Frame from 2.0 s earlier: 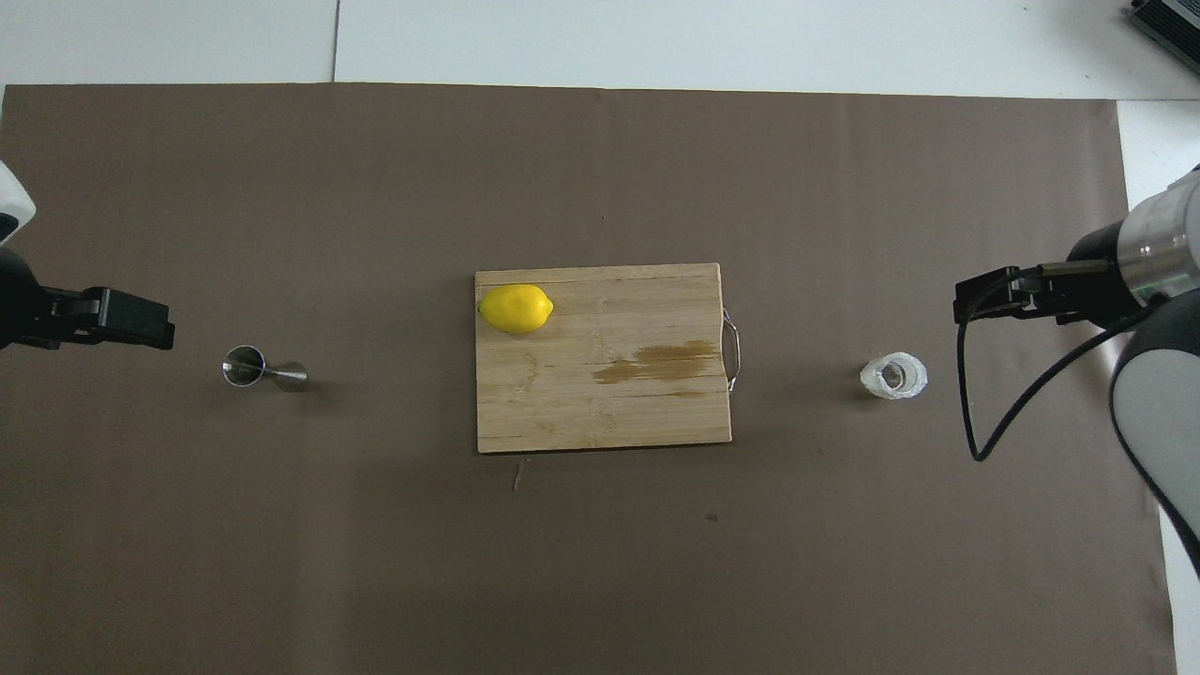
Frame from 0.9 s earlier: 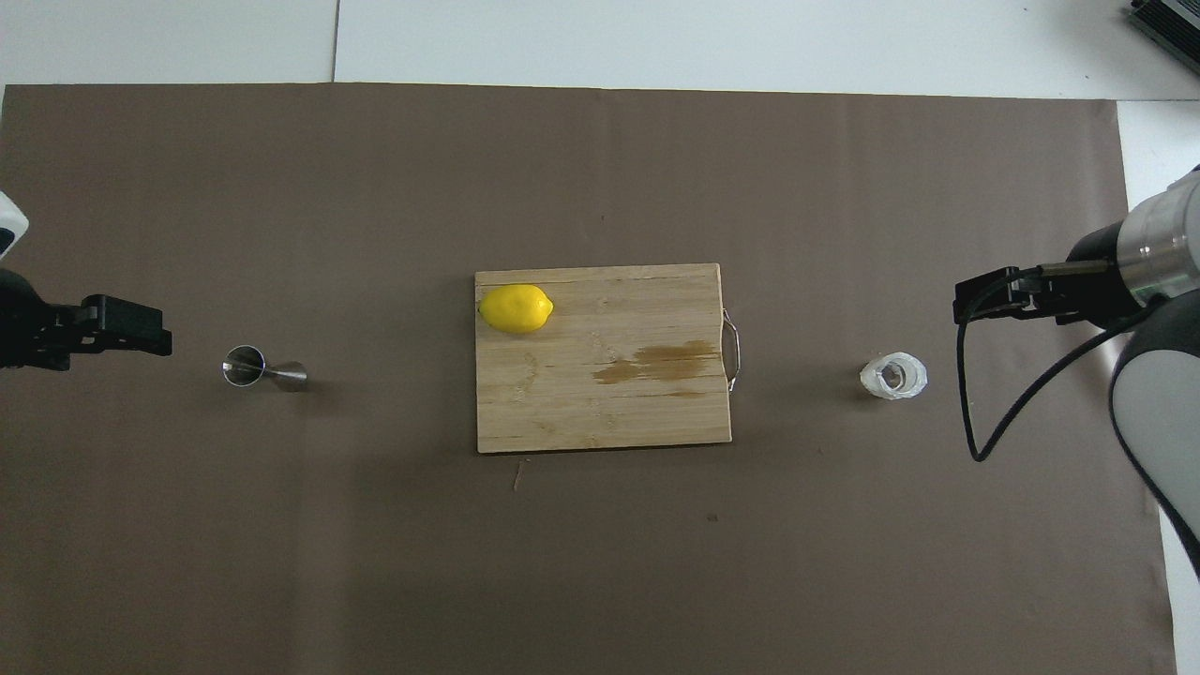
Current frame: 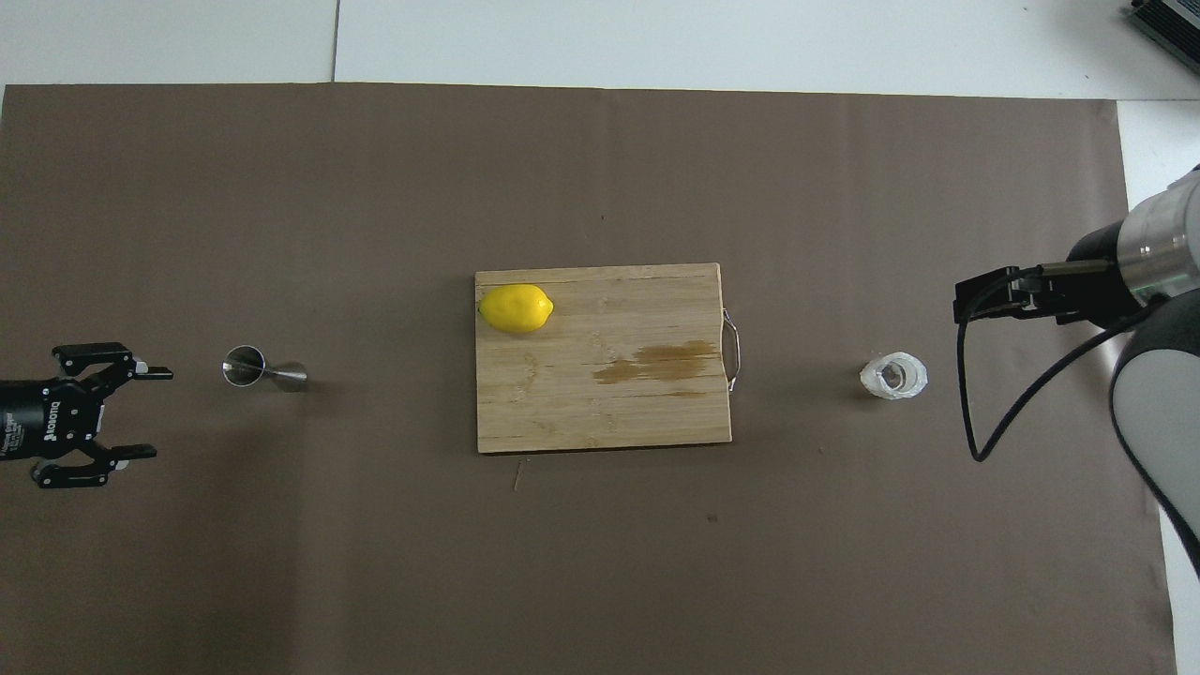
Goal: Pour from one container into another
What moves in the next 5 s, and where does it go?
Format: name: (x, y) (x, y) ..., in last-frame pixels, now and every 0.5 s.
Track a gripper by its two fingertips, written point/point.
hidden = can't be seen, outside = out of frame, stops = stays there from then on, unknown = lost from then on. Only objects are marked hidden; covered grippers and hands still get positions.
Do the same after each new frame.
robot's left gripper: (162, 373)/(147, 445) (157, 348)/(185, 419) (198, 348)/(238, 403) (216, 341)/(260, 395) (214, 345)/(259, 397) (224, 343)/(269, 396) (227, 344)/(269, 392) (231, 347)/(269, 390) (236, 350)/(268, 386) stops

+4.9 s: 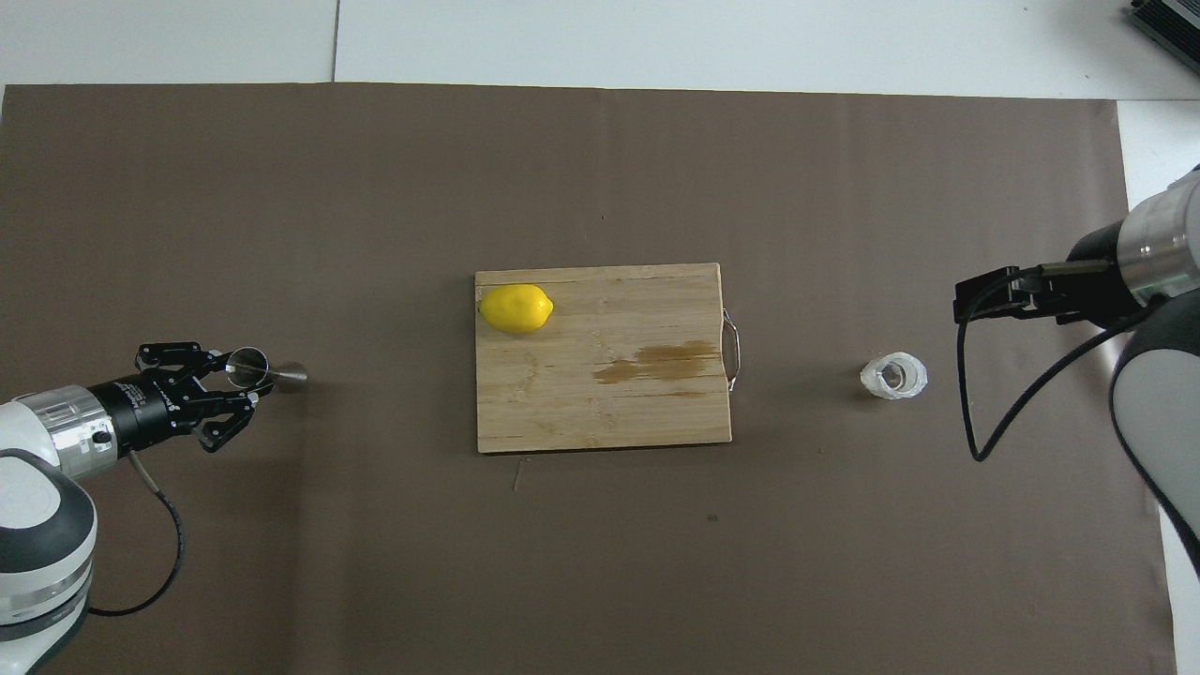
steel jigger: (264, 369) (268, 366) (362, 342) (481, 328) (594, 319) (660, 326) (676, 337) stops
robot's left gripper: (240, 354)/(264, 381) (245, 348)/(267, 376) (307, 304)/(326, 338) (480, 306)/(500, 342) (605, 308)/(628, 341) (659, 316)/(681, 347) (663, 322)/(685, 353) (659, 321)/(691, 368) (668, 304)/(704, 372) (638, 277)/(650, 358) (542, 237)/(539, 321)
robot's right gripper: (1058, 311)/(962, 310) (1058, 311)/(962, 310) (1058, 311)/(962, 310) (1058, 311)/(962, 310) (1055, 311)/(959, 312) (1034, 320)/(944, 338) (1026, 314)/(960, 368) (999, 306)/(967, 378) (980, 321)/(962, 392) (955, 334)/(948, 404) (934, 341)/(931, 408)

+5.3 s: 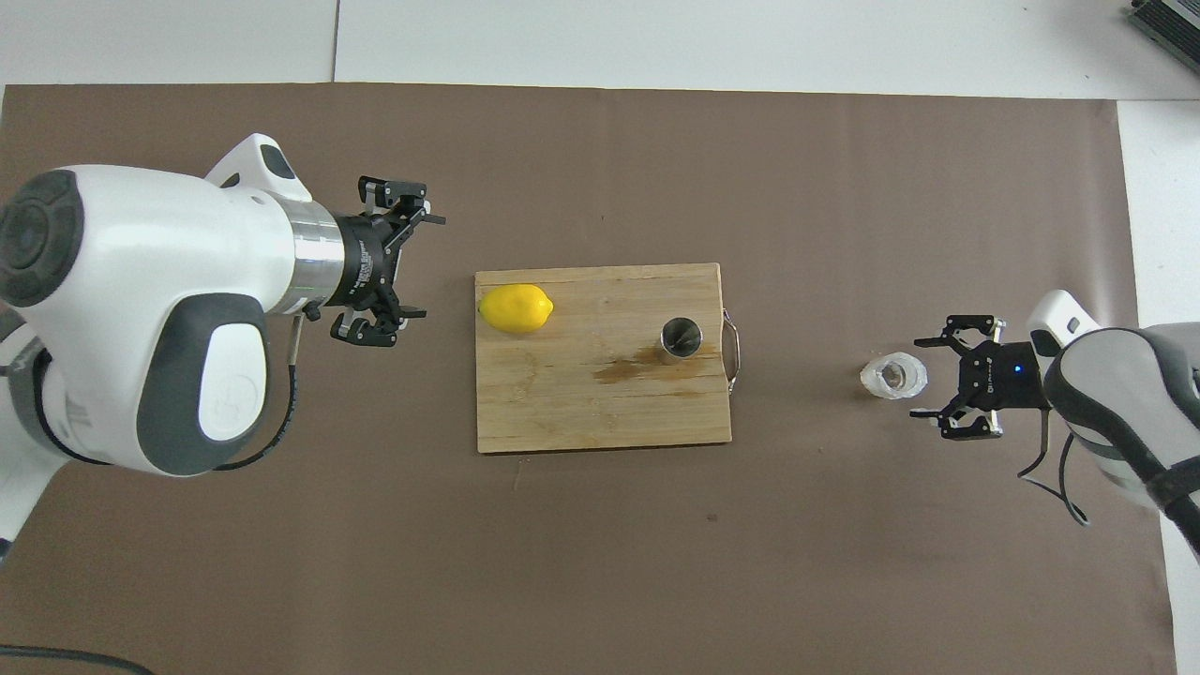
small clear glass: (894, 377) (894, 377) (893, 370) (873, 356) (824, 332) (771, 315) (742, 314) hidden hidden hidden (732, 320)
robot's left gripper: (433, 220)/(418, 304) (313, 217)/(275, 292) (211, 247)/(143, 294) (172, 284)/(77, 292) (129, 301)/(19, 300) (162, 306)/(60, 308) (166, 321)/(65, 325) (167, 334)/(61, 335) (171, 332)/(68, 337) stops
robot's right gripper: (919, 344)/(916, 409) (892, 347)/(889, 410) (883, 346)/(878, 400) (872, 346)/(869, 379) (811, 316)/(805, 352) (770, 297)/(759, 334) (765, 299)/(756, 340) (745, 293)/(743, 334) (729, 296)/(731, 337) stops

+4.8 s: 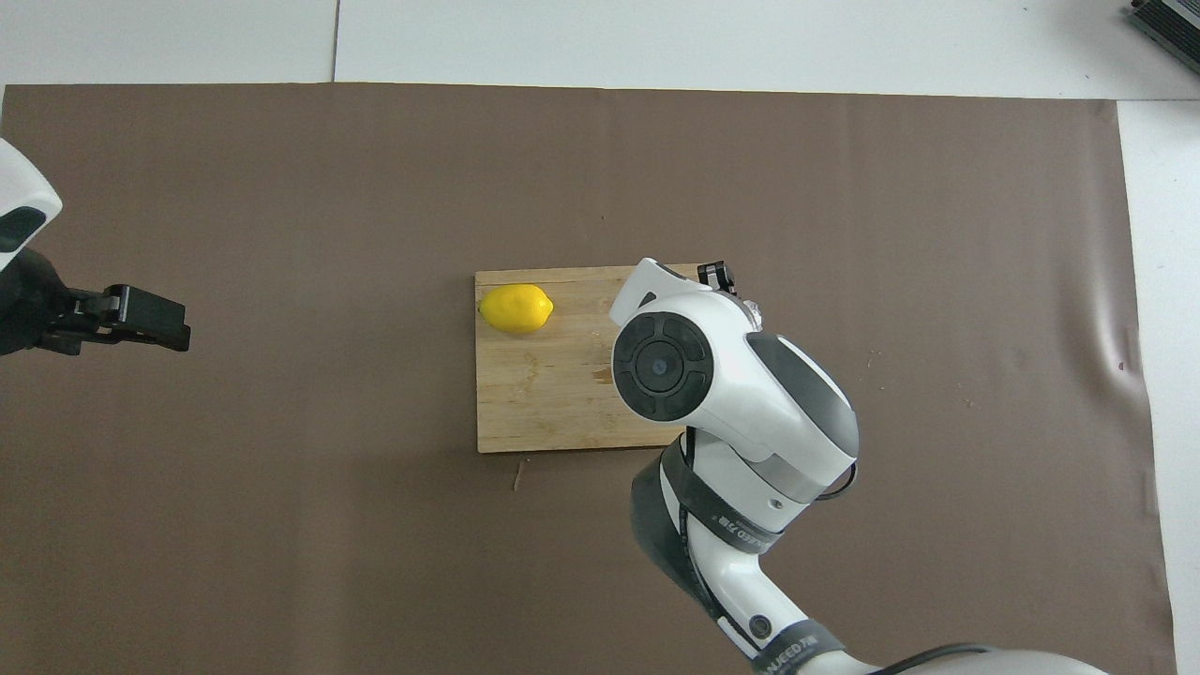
small clear glass: (733, 319) (731, 322) (729, 323) (726, 323) hidden hidden (814, 332) (864, 342) (909, 363) stops
robot's right gripper: (733, 301)/(741, 340) (730, 301)/(739, 340) (732, 304)/(740, 343) (722, 307)/(728, 348) (728, 306)/(730, 346) (751, 306)/(751, 346) (806, 315)/(809, 353) (860, 328)/(865, 364) (901, 346)/(905, 381) (895, 350)/(897, 392) (901, 336)/(905, 401)

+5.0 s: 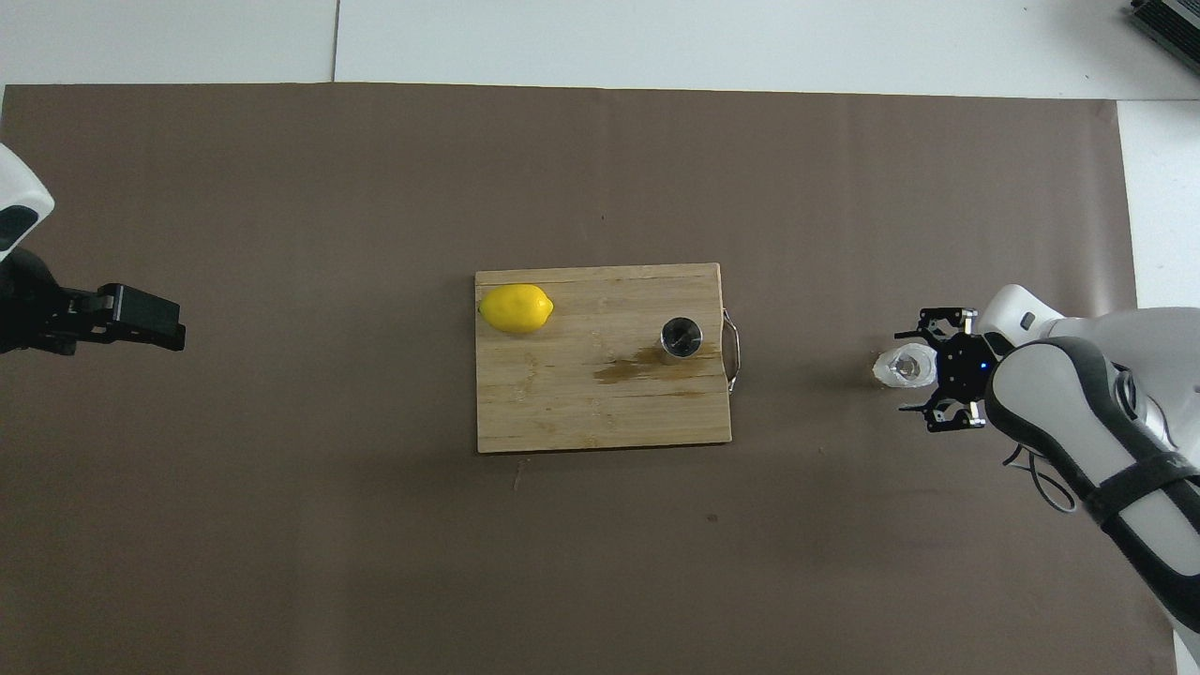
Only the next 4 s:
robot's right gripper: (900, 336)/(905, 402) (905, 323)/(900, 395) (965, 267)/(934, 345) (1012, 224)/(944, 288) (1053, 253)/(955, 273) (1091, 308)/(986, 307) stops

